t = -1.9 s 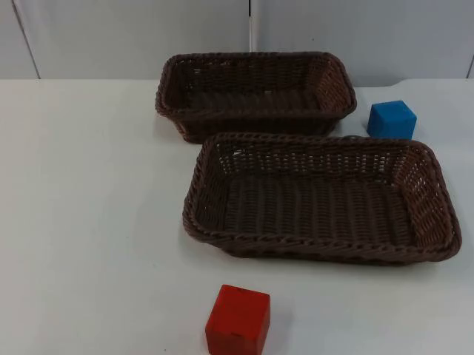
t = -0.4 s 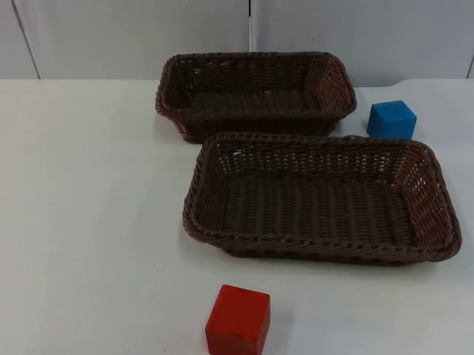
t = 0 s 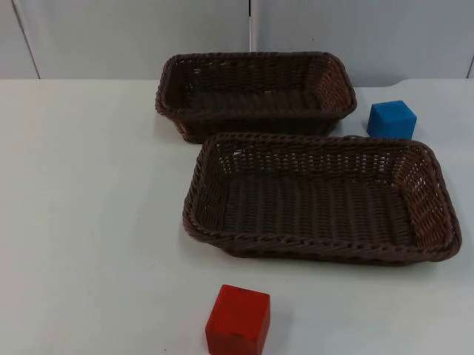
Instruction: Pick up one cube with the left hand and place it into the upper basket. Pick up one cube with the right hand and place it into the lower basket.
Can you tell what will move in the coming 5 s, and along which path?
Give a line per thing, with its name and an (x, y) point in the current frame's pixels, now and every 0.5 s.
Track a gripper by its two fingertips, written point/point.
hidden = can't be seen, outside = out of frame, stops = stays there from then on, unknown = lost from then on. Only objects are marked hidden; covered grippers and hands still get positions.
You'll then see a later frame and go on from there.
robot's left gripper: outside outside outside outside outside outside outside outside/(24, 139) (54, 188)/(129, 194) (116, 229)/(192, 247) (175, 255)/(250, 284)

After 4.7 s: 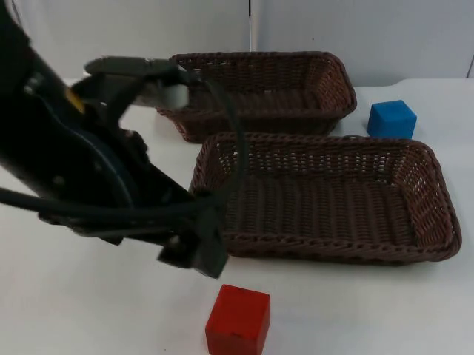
red cube: (238, 322) (238, 322) (238, 322) (238, 322) (237, 323) (231, 323) (237, 296) (240, 259) (241, 222) (242, 184) (252, 140)
robot's left gripper: (134, 241)/(210, 264) (187, 272)/(262, 304) (197, 297)/(269, 325) (207, 298)/(278, 324) (208, 300)/(279, 325) (221, 306)/(268, 322) (229, 289)/(269, 302) (240, 176)/(286, 185) (238, 167)/(285, 176) (234, 160)/(279, 173) (215, 108)/(254, 116)

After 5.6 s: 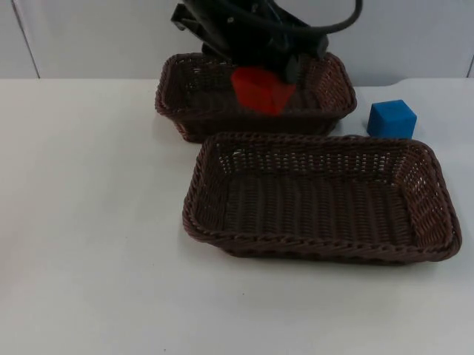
red cube: (264, 87) (249, 82) (233, 77) (223, 89) (226, 93) stops
robot's left gripper: (259, 66)/(292, 73) (223, 42)/(253, 44) (226, 60)/(253, 62) (215, 76)/(241, 79) (209, 83)/(248, 87) (202, 51)/(246, 56) outside outside outside outside outside/(52, 10)

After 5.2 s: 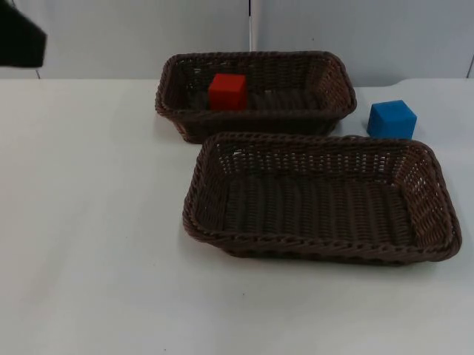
robot's left gripper: outside/(12, 44) outside outside stops
robot's right gripper: outside outside outside outside outside outside outside outside (447, 92)/outside (410, 115)/(460, 101) (392, 130)/(441, 120)

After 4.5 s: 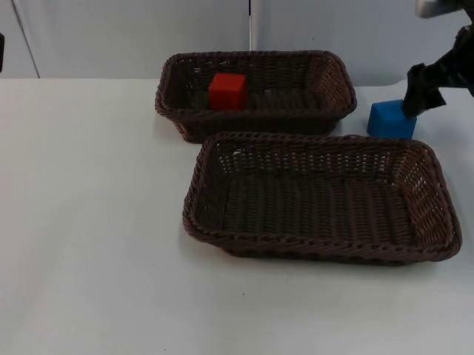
blue cube: (392, 122) (392, 122) (392, 122) (392, 122) (392, 114) (432, 55) hidden hidden hidden hidden (416, 100)
robot's right gripper: (410, 115)/(460, 101) (392, 130)/(441, 120) (382, 134)/(431, 130) (369, 137)/(416, 130) (381, 127)/(406, 123) (419, 58)/(447, 55) outside outside outside outside (389, 116)/(417, 98)

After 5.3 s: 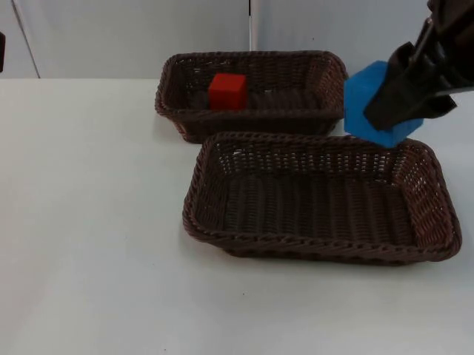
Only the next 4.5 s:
blue cube: (384, 104) (359, 122) (333, 159) (322, 182) (321, 195) (324, 197) stops
robot's right gripper: (377, 116)/(406, 97) (351, 131)/(379, 114) (322, 171)/(349, 156) (310, 199)/(336, 184) (305, 205)/(337, 186) (306, 179)/(342, 159) (340, 94)/(382, 75) (370, 33)/(417, 14) outside outside

